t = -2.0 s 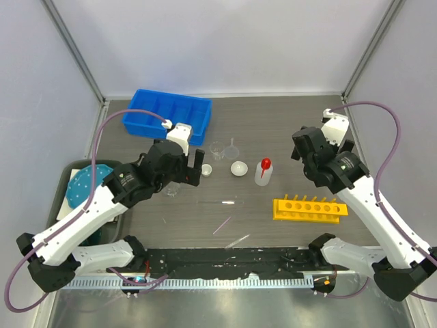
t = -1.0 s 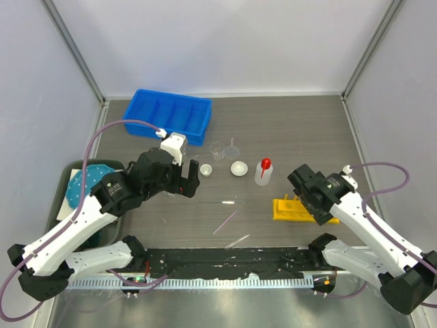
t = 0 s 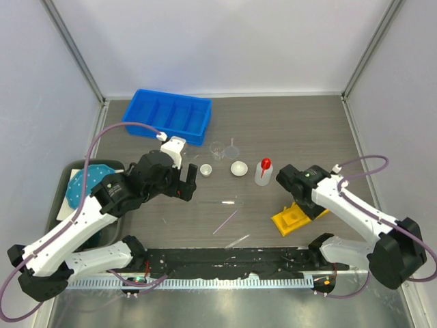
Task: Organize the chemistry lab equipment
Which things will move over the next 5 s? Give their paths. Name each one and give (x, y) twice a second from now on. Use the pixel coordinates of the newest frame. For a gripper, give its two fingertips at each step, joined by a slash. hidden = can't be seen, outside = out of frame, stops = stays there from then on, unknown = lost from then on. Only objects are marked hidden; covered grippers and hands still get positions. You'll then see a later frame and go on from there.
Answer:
yellow test tube rack: (306, 212) (305, 183) (299, 170) (289, 155) (285, 148) stops
robot's left gripper: (170, 176)/(196, 186) (171, 176)/(196, 186) (172, 176)/(197, 186) (172, 175)/(197, 185) (172, 173)/(197, 183) (172, 173)/(198, 182) (184, 166)/(209, 176) (211, 194)/(232, 206) (212, 210)/(230, 220) (216, 216)/(229, 224) (216, 212)/(230, 222)
robot's right gripper: (308, 206)/(315, 215) (304, 177)/(315, 182) (305, 159)/(316, 161) (290, 152)/(300, 151) (287, 145)/(296, 144) (288, 142)/(305, 140) (296, 115)/(319, 116) (286, 145)/(310, 144) (282, 160)/(304, 157) (279, 162)/(301, 158) (276, 163)/(299, 159)

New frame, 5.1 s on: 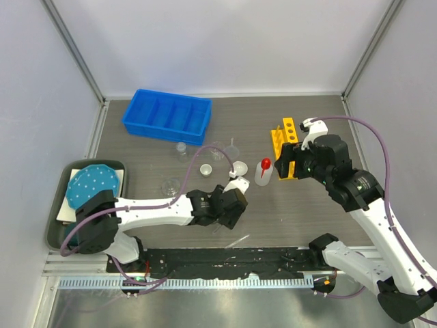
large glass test tube: hidden hidden (220, 202) (218, 200) (218, 198) (219, 197) (225, 193) (236, 204) (239, 208) stops
robot's left gripper: (219, 209)/(233, 218) (216, 194)/(232, 205) (213, 198)/(228, 209) (213, 197)/(227, 206) (216, 196)/(220, 198) (215, 197)/(218, 198) (227, 191)/(229, 193) (239, 203)/(240, 206) (244, 207)/(244, 211) stops
robot's right gripper: (276, 164)/(298, 159) (275, 164)/(298, 160) (275, 165)/(297, 161) (273, 168)/(295, 163) (272, 168)/(294, 163) (272, 169)/(293, 164) (270, 176)/(289, 170) (257, 187)/(269, 179) (254, 190)/(261, 182) (255, 192)/(260, 186) (257, 193)/(259, 189)

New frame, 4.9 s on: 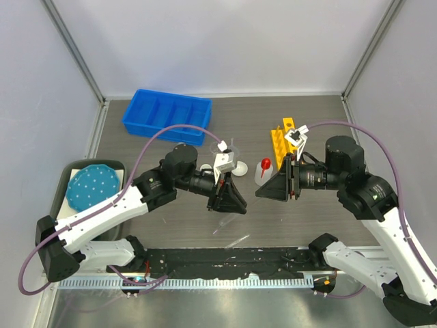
large glass test tube: (242, 209) (242, 209) (242, 208) (247, 183) (266, 137) (285, 112) (289, 107) (295, 108) (292, 113) (290, 121) (290, 122)
robot's left gripper: (246, 207)/(246, 210) (246, 206)/(246, 210) (246, 202)/(246, 213) (226, 163)/(243, 182) (187, 167)/(211, 178) (183, 177)/(206, 189) (180, 180)/(203, 192) stops
robot's right gripper: (256, 192)/(259, 189) (258, 194)/(260, 191) (259, 193)/(261, 190) (258, 172)/(261, 170) (267, 120)/(273, 120) (290, 95)/(295, 95) (290, 94)/(296, 95) (295, 96)/(301, 96) (292, 104)/(298, 104) (290, 113)/(295, 114) (288, 113)/(293, 114)

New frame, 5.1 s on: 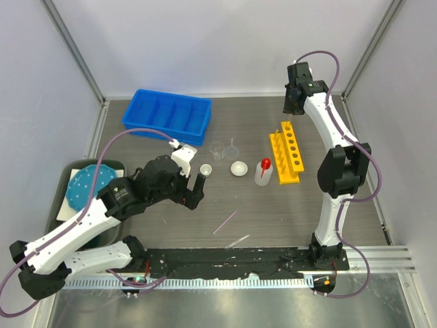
thin glass test tube: (225, 222) (225, 222) (225, 222) (225, 222) hidden hidden hidden hidden (228, 214) (233, 220) (234, 222)
robot's left gripper: (181, 181)/(203, 195) (181, 182)/(203, 195) (185, 191)/(207, 202) (204, 212)/(225, 225) (210, 219)/(229, 229) (219, 221)/(228, 226) (220, 221)/(223, 223) (210, 220)/(214, 222) (221, 219)/(224, 222) (230, 222)/(231, 224) (233, 224)/(233, 227)
robot's right gripper: (288, 113)/(293, 113) (284, 115)/(297, 116) (287, 110)/(304, 111) (276, 149)/(293, 146) (277, 154)/(294, 151) (274, 158)/(290, 156) (266, 162)/(280, 159) (270, 161)/(286, 158) (267, 180)/(280, 175) (255, 205)/(262, 199) (250, 208)/(256, 202)

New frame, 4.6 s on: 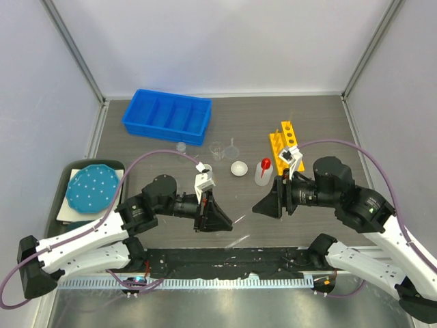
thin glass test tube: (233, 223) (235, 221) (236, 220) (236, 219) (239, 206) (263, 159) (291, 128) (296, 126) (293, 127) (291, 128) (289, 130)
robot's left gripper: (232, 224)/(232, 227) (234, 223)/(233, 226) (234, 221)/(233, 224) (234, 221)/(234, 224) (227, 209)/(232, 227) (199, 196)/(214, 210) (195, 200)/(211, 213) stops
robot's right gripper: (252, 208)/(259, 202) (251, 208)/(255, 203) (251, 208)/(254, 204) (251, 207)/(252, 204) (249, 201)/(252, 199) (267, 149)/(272, 148) (306, 115)/(311, 116) (298, 116)/(303, 117) (296, 116)/(301, 117) (293, 118)/(298, 119) (290, 124)/(294, 125)

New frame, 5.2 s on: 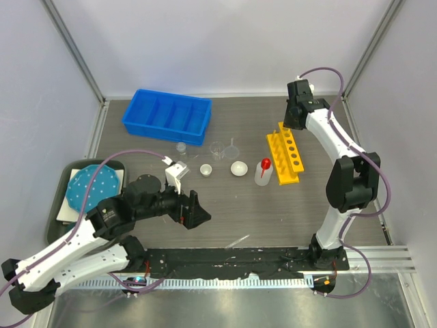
short glass test tube: (238, 241) (238, 241) (238, 241) (238, 241) (238, 241) hidden hidden hidden hidden (232, 231) (240, 228)
robot's left gripper: (194, 203)/(211, 216) (194, 203)/(211, 216) (194, 204)/(211, 216) (197, 207)/(217, 218) (210, 225)/(229, 240) (224, 231)/(240, 246) (224, 235)/(236, 246) (230, 240)/(236, 246) (232, 240)/(235, 244) (228, 230)/(231, 234) (237, 233)/(239, 236)
robot's right gripper: (289, 126)/(293, 127) (288, 126)/(292, 127) (282, 127)/(296, 129) (277, 122)/(295, 123) (278, 150)/(296, 149) (277, 161)/(294, 159) (277, 166)/(293, 164) (276, 167)/(292, 165) (275, 168)/(291, 166) (271, 180)/(285, 176) (262, 205)/(271, 200)

